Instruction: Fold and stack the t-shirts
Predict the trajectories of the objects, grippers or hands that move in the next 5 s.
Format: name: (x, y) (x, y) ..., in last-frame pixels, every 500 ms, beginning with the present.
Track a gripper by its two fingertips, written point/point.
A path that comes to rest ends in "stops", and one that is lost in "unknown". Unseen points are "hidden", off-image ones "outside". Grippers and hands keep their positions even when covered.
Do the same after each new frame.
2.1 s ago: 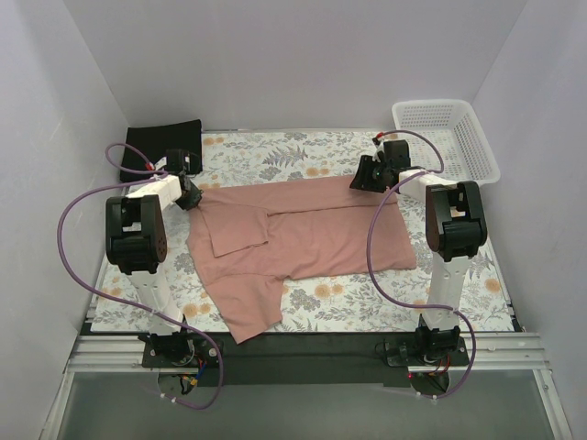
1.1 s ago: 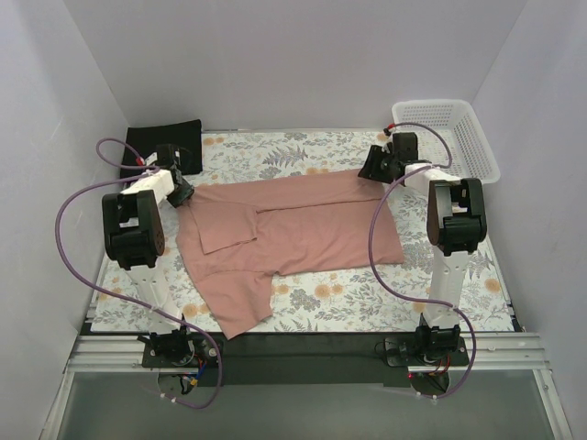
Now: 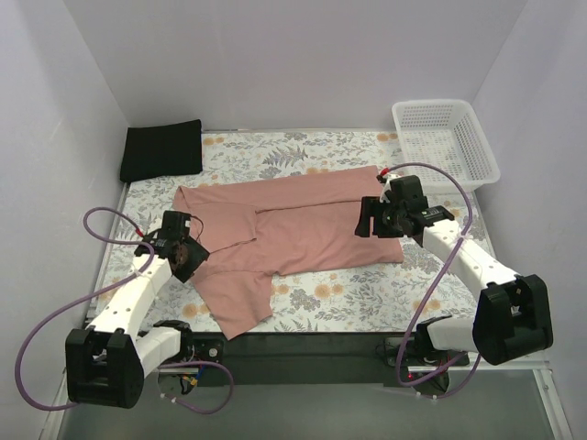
pink t-shirt: (278, 235) (278, 235) (278, 235) (278, 235) (278, 235) (279, 235) (280, 233) (277, 225) (277, 220) stops
robot's left gripper: (193, 272)/(203, 260) (188, 289)/(200, 274) (194, 282)/(196, 279) (196, 281)/(197, 279) (198, 279)/(199, 278) (195, 276)/(196, 275) (193, 269)/(195, 267) (185, 254)/(187, 252) (186, 243)/(187, 241) (186, 240)/(188, 238) (184, 243)/(189, 237)
robot's right gripper: (356, 232)/(377, 232) (359, 237)/(380, 236) (372, 243)/(394, 243) (393, 255)/(410, 259) (394, 259)/(408, 262) (403, 260)/(403, 260) (405, 257)/(405, 257) (402, 232)/(402, 232) (401, 215)/(401, 215) (396, 212)/(396, 212) (395, 212)/(395, 212)

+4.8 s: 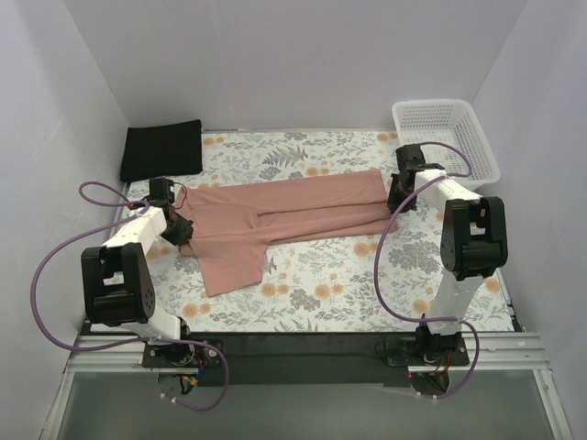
robot's left gripper: (186, 242)/(188, 238) (173, 246)/(194, 222) (200, 286)/(221, 264) (213, 287)/(225, 276) (217, 278)/(220, 276) (219, 213)/(222, 211) (216, 185)/(219, 184) (218, 193)/(220, 192) (214, 210)/(216, 209) (210, 226)/(216, 222) (193, 226)/(206, 216)
robot's right gripper: (395, 212)/(395, 212) (363, 198)/(382, 198) (277, 253)/(290, 249) (258, 274)/(268, 271) (256, 273)/(256, 273) (252, 216)/(252, 216) (255, 197)/(255, 197) (257, 199)/(257, 199) (256, 205)/(256, 205) (256, 219)/(258, 219) (275, 220)/(279, 219)

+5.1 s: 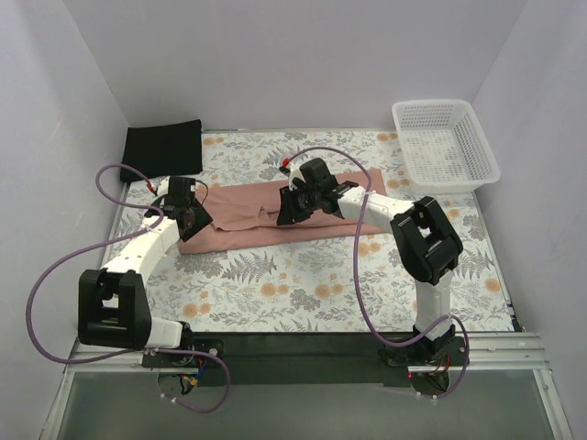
robot's left gripper: (193, 232)/(205, 222) (187, 249)/(198, 240) (185, 250)/(197, 241) (183, 251)/(196, 242) (180, 252)/(193, 243) (178, 250)/(191, 241) (174, 250)/(186, 239) (170, 234)/(190, 215) (195, 224)/(214, 202) (202, 222)/(219, 202) (210, 217)/(224, 199)
robot's right gripper: (278, 222)/(281, 221) (293, 225)/(296, 224) (317, 194)/(321, 193) (342, 202)/(347, 201) (375, 203)/(380, 204) (376, 202)/(382, 203) (387, 223)/(393, 225) (358, 207)/(365, 208) (308, 219)/(313, 218) (310, 228)/(315, 227) (310, 228)/(315, 227)

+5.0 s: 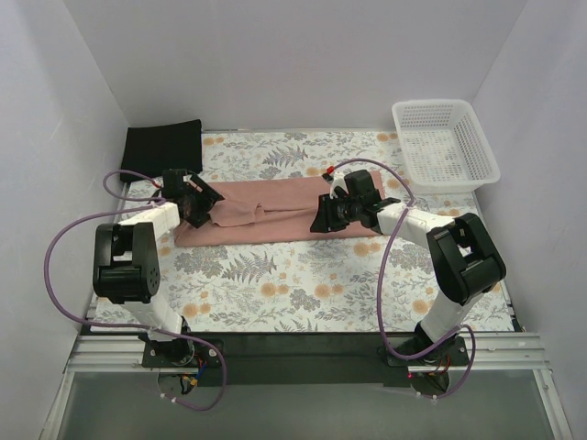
pink t-shirt: (283, 211) (283, 211) (283, 211) (283, 211) (283, 211) (288, 218) (299, 237) (300, 235) (299, 230) stops
robot's left gripper: (211, 216)/(223, 198) (195, 208)/(207, 193) (219, 212)/(228, 205) (246, 210)/(252, 206) (228, 201)/(244, 191) (219, 227)/(235, 218) (227, 205)/(245, 199) (266, 173)/(285, 173) (274, 165)/(296, 164) (267, 139)/(293, 132) (246, 196)/(268, 188)
robot's right gripper: (310, 229)/(315, 227) (310, 228)/(316, 227) (330, 217)/(336, 216) (335, 218)/(341, 217) (341, 213)/(347, 211) (345, 221)/(353, 220) (325, 283)/(332, 279) (278, 303)/(284, 297) (278, 293)/(287, 284) (327, 273)/(337, 268) (331, 261)/(338, 259)

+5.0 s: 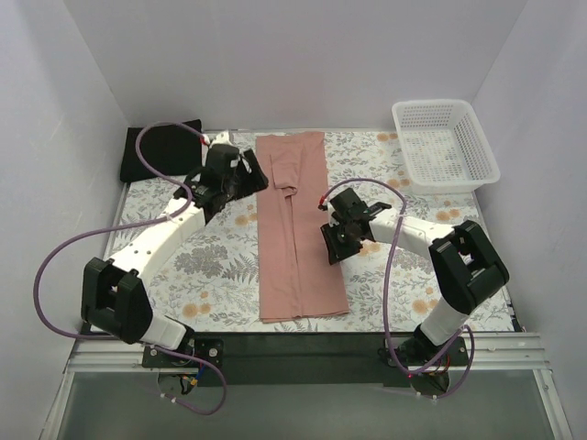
pink t-shirt: (299, 230) (299, 230) (299, 230) (299, 230) (299, 230) (299, 230) (298, 229) (295, 208) (294, 195) stops
robot's left gripper: (246, 187)/(268, 179) (245, 268)/(268, 259) (250, 305)/(273, 298) (251, 312)/(272, 307) (254, 313)/(271, 309) (257, 316)/(271, 314) (263, 319)/(265, 318) (262, 242)/(264, 242) (257, 205)/(259, 204) (257, 204)/(259, 203) (245, 203)/(267, 194)
robot's right gripper: (330, 262)/(338, 259) (339, 254)/(347, 252) (343, 291)/(355, 287) (341, 306)/(350, 303) (346, 310)/(346, 310) (346, 310)/(346, 310) (348, 311)/(348, 311) (332, 234)/(332, 234) (329, 204)/(329, 204) (330, 201)/(330, 201) (326, 200)/(332, 199)

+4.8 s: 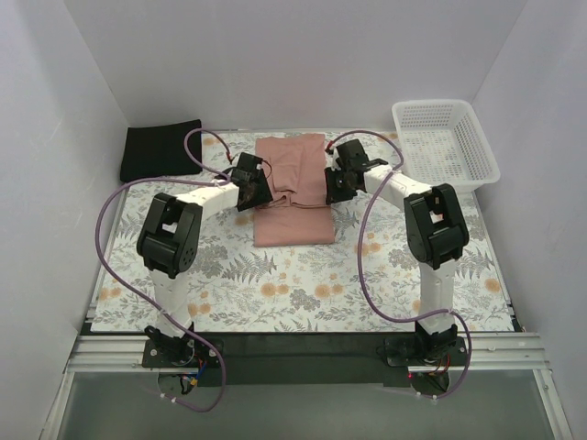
pink t-shirt: (293, 191) (293, 191) (293, 191) (292, 200) stops
robot's left gripper: (250, 205)/(267, 200) (270, 204)/(275, 203) (280, 237)/(282, 236) (281, 251)/(283, 250) (270, 242)/(274, 240) (267, 261)/(269, 260) (270, 262)/(272, 262) (266, 259)/(269, 257) (261, 208)/(262, 207) (260, 205)/(262, 204) (273, 216)/(276, 214)
robot's right gripper: (328, 202)/(332, 201) (307, 200)/(307, 200) (300, 208)/(300, 208) (299, 164)/(303, 162) (280, 217)/(282, 216) (274, 231)/(275, 230) (271, 196)/(273, 194) (291, 180)/(295, 178) (311, 191)/(314, 190) (319, 193)/(322, 193) (305, 215)/(307, 215)

